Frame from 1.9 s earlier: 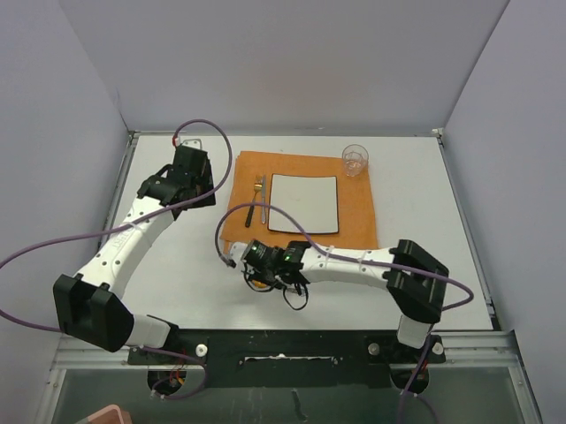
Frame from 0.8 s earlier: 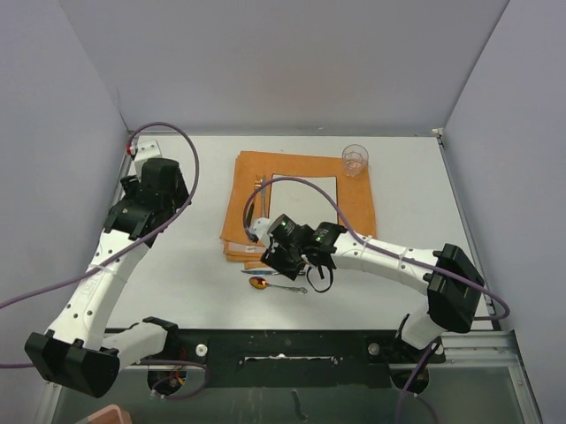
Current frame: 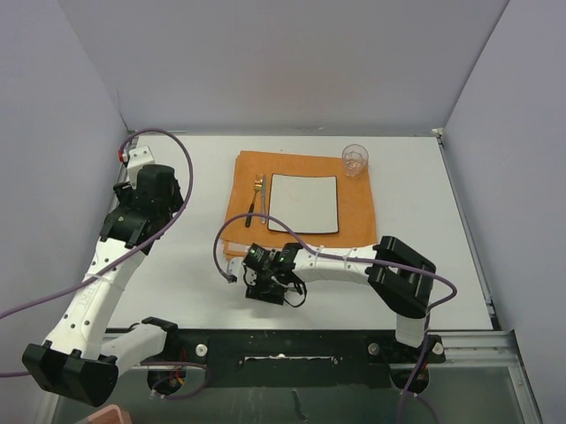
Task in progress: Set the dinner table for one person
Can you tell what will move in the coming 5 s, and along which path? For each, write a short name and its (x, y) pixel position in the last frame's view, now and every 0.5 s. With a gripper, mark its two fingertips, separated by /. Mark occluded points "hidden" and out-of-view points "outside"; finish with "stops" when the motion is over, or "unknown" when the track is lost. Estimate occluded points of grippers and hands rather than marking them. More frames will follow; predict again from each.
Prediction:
gold spoon: hidden (276, 285) (325, 228) (354, 216) (347, 213) (347, 207) (345, 202) (344, 200) (343, 200) hidden (343, 200)
robot's left gripper: (141, 207)/(168, 198) (140, 207)/(168, 198) (138, 208)/(166, 198) (141, 208)/(169, 198) (146, 208)/(173, 199) (147, 208)/(175, 199) (145, 207)/(173, 199) (144, 207)/(172, 199) (143, 207)/(171, 199) (148, 208)/(175, 201) (166, 210)/(192, 205)
robot's right gripper: (273, 298)/(276, 280) (268, 287)/(269, 284) (305, 206)/(307, 204) (361, 205)/(364, 205) (348, 208)/(351, 208) (346, 199)/(348, 198) (344, 195)/(347, 195) (343, 197)/(346, 197) (333, 185)/(358, 184) (288, 234)/(304, 214) (296, 283)/(296, 260)

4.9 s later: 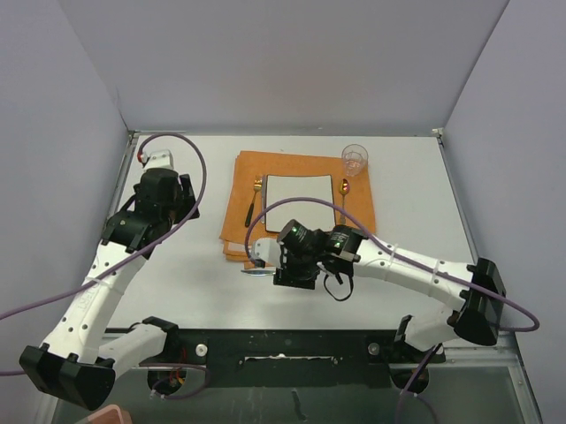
robot's left gripper: (165, 210)/(191, 205) (160, 209)/(186, 203) (151, 211)/(177, 204) (147, 211)/(174, 204) (143, 211)/(171, 204) (140, 207)/(168, 200) stops
robot's right gripper: (298, 279)/(300, 255) (286, 286)/(284, 267) (282, 271)/(284, 253) (275, 280)/(275, 262) (270, 278)/(272, 262) (266, 275)/(266, 272) (255, 293)/(256, 291) (272, 282)/(274, 273) (270, 293)/(272, 279) (271, 285)/(272, 266) (270, 283)/(270, 264)

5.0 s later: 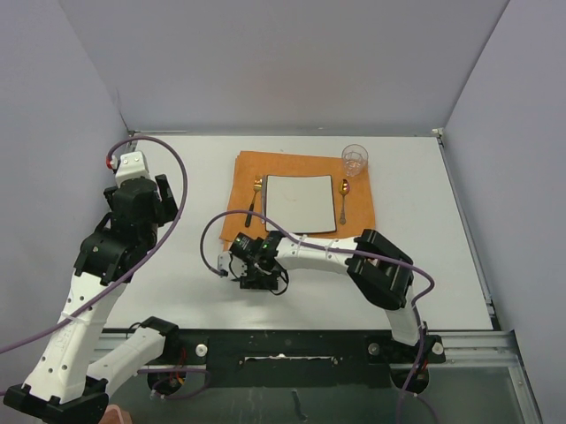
silver table knife: (263, 276) hidden hidden (261, 284) (261, 280) (258, 285) (268, 265) stops
robot's right gripper: (270, 283)/(270, 264) (264, 286)/(264, 268) (249, 305)/(249, 288) (257, 298)/(258, 281) (273, 277)/(275, 267) (271, 286)/(271, 283) (280, 274)/(281, 271) (279, 234)/(280, 232) (277, 264)/(281, 256) (279, 268)/(282, 259) (273, 268)/(277, 257)

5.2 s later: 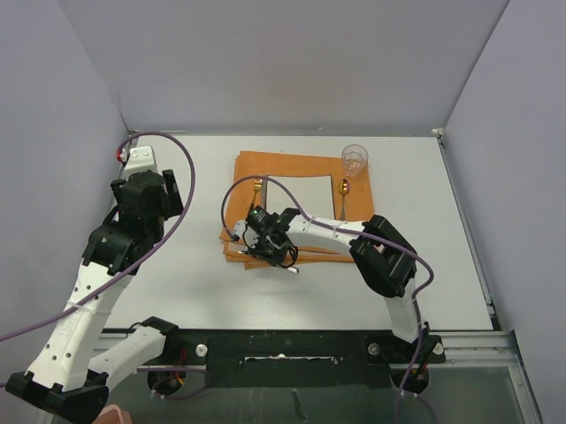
silver table knife: (268, 261) (275, 239) (298, 204) (342, 198) (349, 203) (355, 208) (356, 204) (357, 201) (354, 201) stops
robot's left gripper: (142, 201)/(171, 195) (142, 201)/(171, 195) (143, 201)/(171, 195) (146, 201)/(174, 195) (150, 197)/(179, 192) (152, 194)/(180, 189) (150, 193)/(178, 189) (148, 193)/(177, 189) (148, 191)/(177, 187) (152, 188)/(181, 185) (190, 189)/(215, 189)
robot's right gripper: (274, 264)/(275, 262) (274, 261)/(276, 257) (300, 208)/(303, 206) (347, 195)/(351, 195) (361, 205)/(365, 205) (355, 209)/(358, 209) (355, 204)/(358, 204) (356, 199)/(360, 199) (353, 202)/(356, 202) (345, 207)/(364, 206) (350, 178)/(371, 179)

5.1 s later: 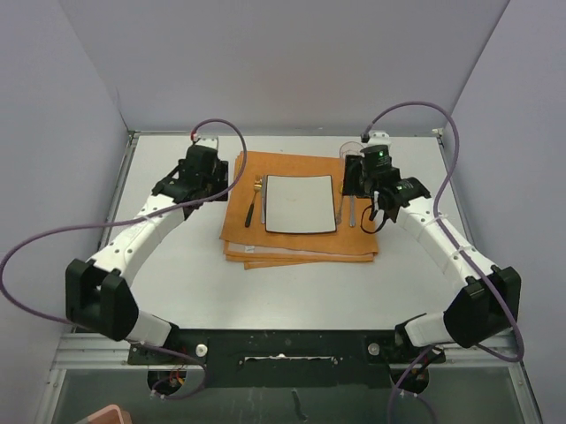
robot's left gripper: (196, 189)/(220, 190) (242, 161)/(262, 161) (258, 190)/(274, 187) (261, 197)/(273, 194) (265, 188)/(275, 185) (268, 189)/(275, 186) (271, 186)/(278, 184) (270, 186)/(283, 183) (229, 164)/(251, 166) (220, 219)/(222, 219) (200, 197)/(221, 203)
robot's right gripper: (346, 185)/(367, 185) (344, 190)/(365, 188) (354, 189)/(366, 187) (359, 190)/(364, 189) (361, 191)/(365, 190) (361, 192)/(365, 191) (361, 192)/(365, 191) (357, 192)/(368, 191) (353, 211)/(368, 209) (359, 220)/(362, 220) (358, 205)/(361, 204)

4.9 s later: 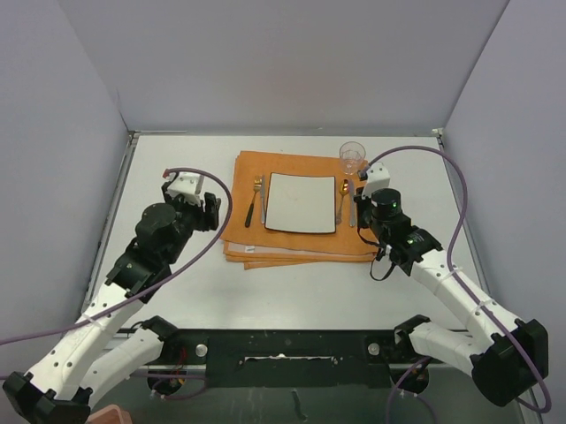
robot's left gripper: (198, 193)/(220, 199) (198, 192)/(223, 199) (183, 182)/(221, 190) (169, 179)/(210, 186) (170, 182)/(210, 188) (179, 186)/(217, 192) stops
robot's right gripper: (358, 204)/(361, 204) (360, 195)/(376, 191) (360, 191)/(387, 186) (356, 186)/(391, 177) (359, 195)/(380, 191) (350, 199)/(359, 199) (345, 213)/(352, 214) (338, 208)/(346, 209) (336, 202)/(342, 203) (345, 200)/(351, 201) (344, 205)/(349, 206)

